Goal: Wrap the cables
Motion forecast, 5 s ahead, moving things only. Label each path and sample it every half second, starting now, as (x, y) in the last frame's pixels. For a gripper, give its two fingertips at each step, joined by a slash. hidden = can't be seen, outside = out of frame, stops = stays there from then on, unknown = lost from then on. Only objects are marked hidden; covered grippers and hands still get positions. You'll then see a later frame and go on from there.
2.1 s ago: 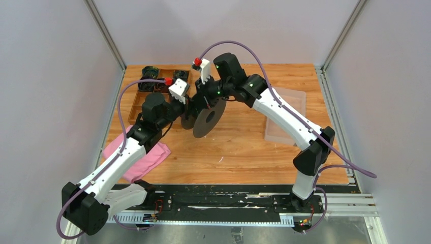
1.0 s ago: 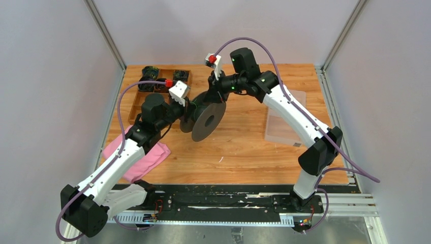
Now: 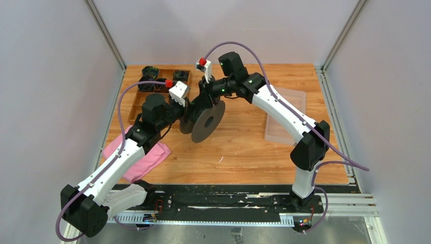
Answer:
dark grey cable spool: (201, 117) (199, 117) (196, 116) (194, 116) (192, 115) (190, 112) (192, 114) (199, 115) stops
robot's left gripper: (197, 105)/(197, 105) (196, 105)/(196, 105) (194, 104)/(194, 104) (188, 103)/(188, 103) (185, 102)/(186, 103) (181, 100)/(182, 100) (180, 104)/(180, 104) (186, 109)/(186, 109) (192, 105)/(192, 105) stops
robot's right gripper: (194, 107)/(195, 105) (194, 106)/(194, 106) (196, 104)/(196, 103) (197, 101)/(198, 101) (196, 102)/(197, 101) (192, 112)/(195, 106) (189, 117)/(191, 110) (200, 123)/(204, 113) (194, 112)/(196, 102) (191, 121)/(191, 109) (191, 120)/(193, 108)

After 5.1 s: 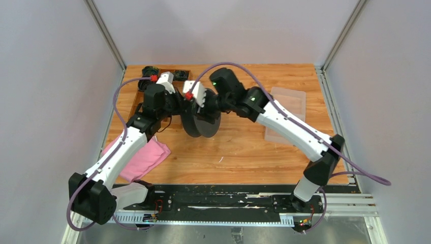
dark grey cable spool: (201, 115) (202, 111) (203, 108) (204, 105) (204, 104) (203, 103) (201, 102) (195, 99) (187, 96) (189, 100) (192, 104)
robot's left gripper: (190, 102)/(190, 102) (187, 96)/(187, 96) (191, 94)/(191, 94) (191, 94)/(191, 94) (191, 93)/(191, 93) (190, 92)/(190, 92) (189, 92)/(189, 92) (181, 89)/(181, 89) (174, 89)/(174, 89) (176, 91)/(176, 91) (180, 95)/(180, 95)
robot's right gripper: (198, 117)/(200, 106) (229, 102)/(234, 96) (220, 112)/(224, 106) (223, 114)/(226, 109) (227, 116)/(229, 109) (220, 119)/(221, 115) (220, 117)/(220, 117) (222, 127)/(222, 126) (202, 134)/(202, 133) (188, 121)/(188, 121) (185, 116)/(185, 115)

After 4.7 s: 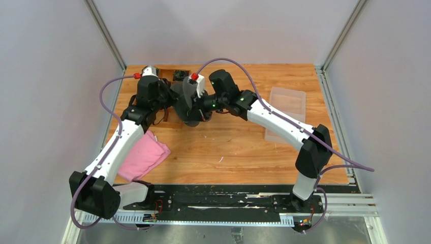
dark grey cable spool: (190, 102) (195, 106) (197, 106) (198, 106) stops
robot's left gripper: (178, 94)/(178, 94) (182, 95)/(182, 95) (183, 95)/(183, 95) (184, 98)/(184, 98) (185, 98)/(185, 98) stops

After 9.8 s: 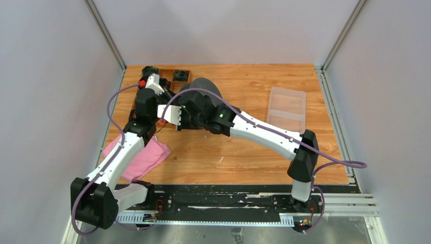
dark grey cable spool: (201, 103) (201, 103) (201, 103) (202, 103) (202, 103) (200, 100) (201, 96) (204, 93) (205, 93) (202, 90) (198, 88)
robot's left gripper: (188, 98)/(188, 98) (188, 98)/(188, 98) (187, 99)/(187, 99) (188, 99)/(188, 99) (187, 98)/(187, 98) (185, 96)/(185, 96) (185, 91)/(185, 91) (188, 89)/(188, 89) (189, 88)/(189, 88) (187, 87)/(187, 87) (182, 81)/(183, 81)
robot's right gripper: (184, 118)/(184, 118) (183, 117)/(183, 116) (183, 118)/(184, 115) (185, 119)/(186, 114) (189, 122)/(189, 116) (221, 113)/(225, 102) (242, 103)/(248, 98) (237, 102)/(241, 93) (229, 107)/(231, 98) (227, 105)/(227, 105) (209, 123)/(209, 123)

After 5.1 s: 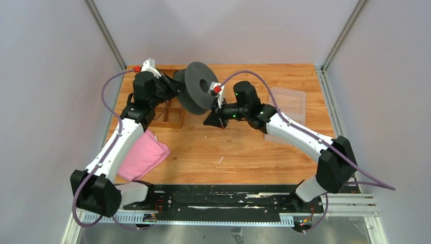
dark grey cable spool: (197, 88) (197, 96) (202, 104) (198, 115) (193, 117) (193, 123) (193, 127) (193, 127) (213, 119) (209, 123) (209, 123)
robot's left gripper: (182, 83)/(183, 83) (185, 89)/(185, 89) (196, 91)/(196, 91) (196, 104)/(196, 104) (193, 105)/(193, 105) (190, 110)/(190, 110) (192, 114)/(193, 114) (195, 110)/(195, 110) (223, 114)/(223, 114) (218, 122)/(218, 122) (220, 123)/(220, 125)
robot's right gripper: (203, 123)/(203, 123) (192, 118)/(193, 117) (197, 119)/(198, 118) (199, 121)/(199, 121) (197, 120)/(197, 120) (201, 114)/(201, 114) (210, 109)/(210, 110) (234, 95)/(237, 94) (264, 98)/(269, 98) (266, 106)/(271, 105) (264, 107)/(270, 106)

